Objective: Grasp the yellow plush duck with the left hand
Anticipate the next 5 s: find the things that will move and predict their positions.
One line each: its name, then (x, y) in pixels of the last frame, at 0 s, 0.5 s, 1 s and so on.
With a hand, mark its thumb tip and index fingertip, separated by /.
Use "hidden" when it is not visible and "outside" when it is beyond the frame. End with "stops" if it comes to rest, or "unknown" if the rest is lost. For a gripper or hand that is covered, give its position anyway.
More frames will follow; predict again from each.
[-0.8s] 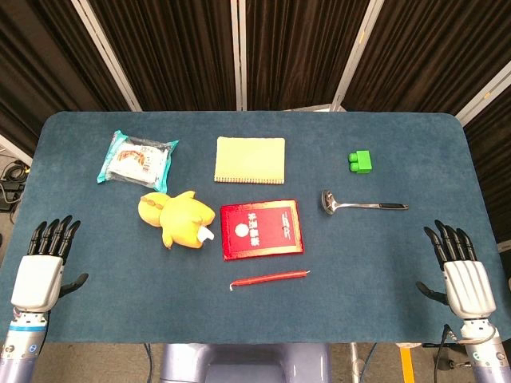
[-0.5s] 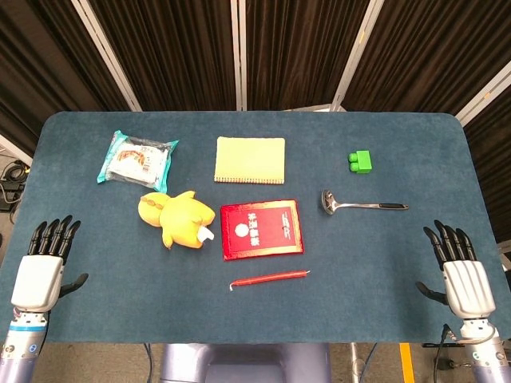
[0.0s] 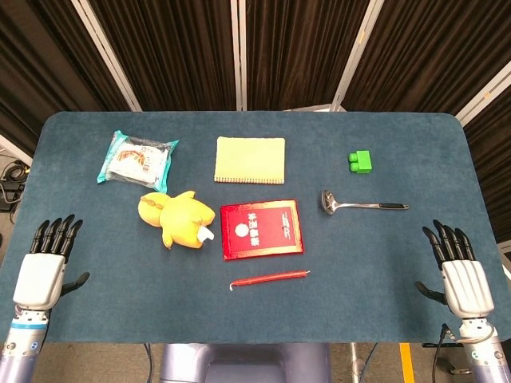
left robot hand: (89, 273)/(81, 220) (103, 256)/(113, 212) (123, 241)/(144, 202) (149, 234)/(171, 197) (170, 237)/(191, 201) (180, 241)/(202, 203) (177, 241)/(199, 203) (160, 237)/(178, 198) (161, 237)/(178, 198) (163, 238)/(178, 199) (178, 241)/(197, 203)

